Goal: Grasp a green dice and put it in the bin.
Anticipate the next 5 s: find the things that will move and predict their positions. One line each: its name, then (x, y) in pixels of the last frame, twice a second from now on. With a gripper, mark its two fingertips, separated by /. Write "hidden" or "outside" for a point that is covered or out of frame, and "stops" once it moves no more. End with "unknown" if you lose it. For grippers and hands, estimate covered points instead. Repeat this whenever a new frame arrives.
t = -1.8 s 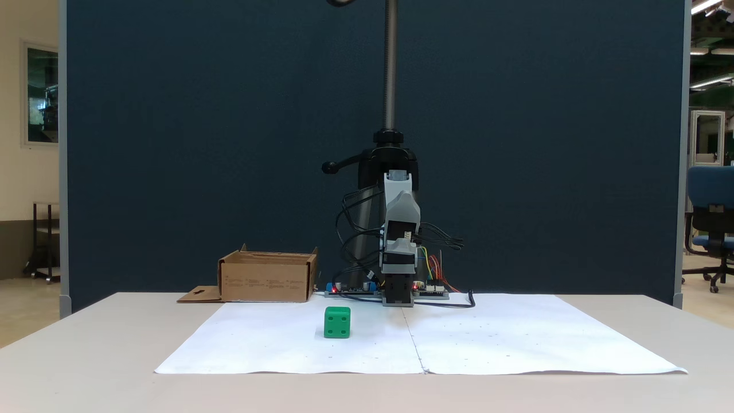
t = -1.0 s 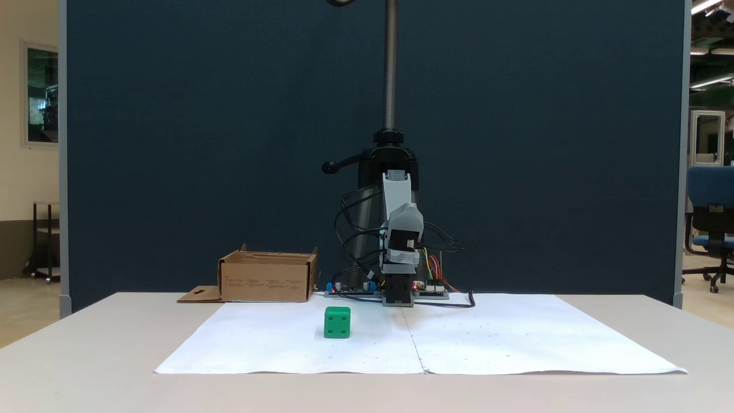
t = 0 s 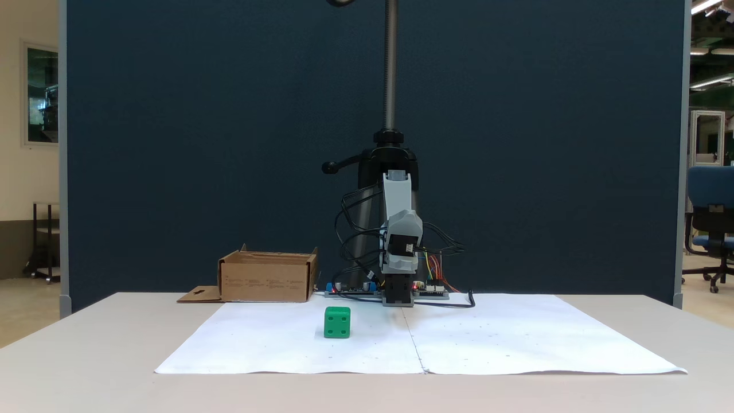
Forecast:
gripper: (414, 204)/(411, 242) (414, 217)/(411, 254) (398, 209)/(396, 244) (397, 223)/(396, 245) (373, 245)/(373, 255) (338, 275)/(344, 277) (338, 297)/(345, 294) (333, 313)/(338, 308) (333, 327)/(337, 320) (326, 337)/(332, 330) (325, 344)/(331, 336)

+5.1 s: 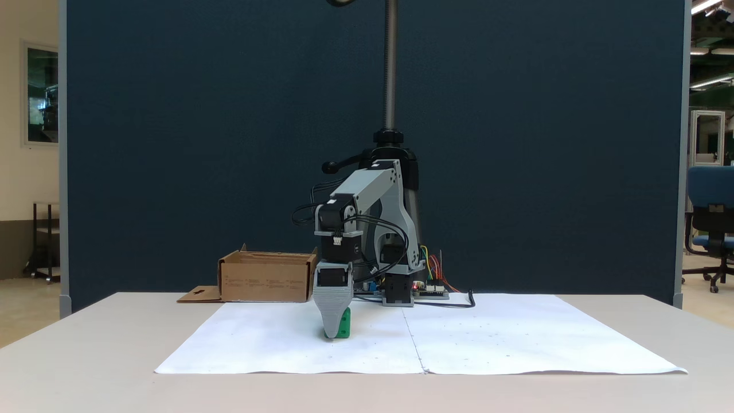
green dice: (337, 322) (338, 321) (329, 294) (273, 247) (247, 225) (256, 244) hidden hidden hidden hidden hidden
gripper: (326, 344)/(331, 337) (328, 344)/(331, 339) (307, 306)/(317, 308) (237, 237)/(252, 249) (224, 211)/(234, 223) (233, 236)/(245, 245) (232, 237)/(254, 250) (217, 223)/(239, 240) (228, 116)/(234, 151) (315, 128)/(323, 168) (396, 175)/(399, 212)

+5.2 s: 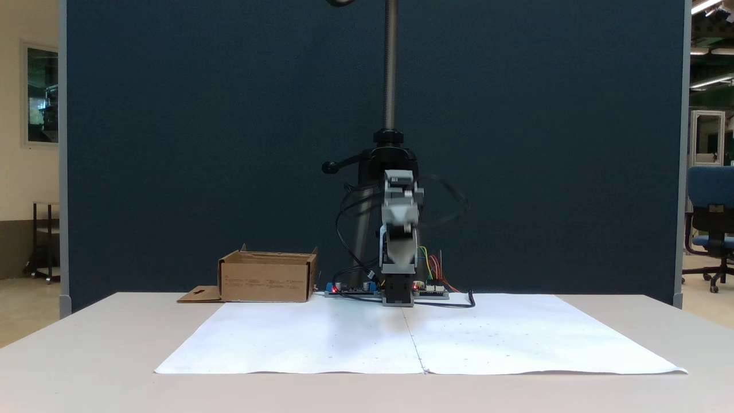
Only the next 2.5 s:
gripper: (409, 210)/(411, 245) (415, 257)/(414, 289) (413, 235)/(412, 271) (409, 205)/(408, 243) stops

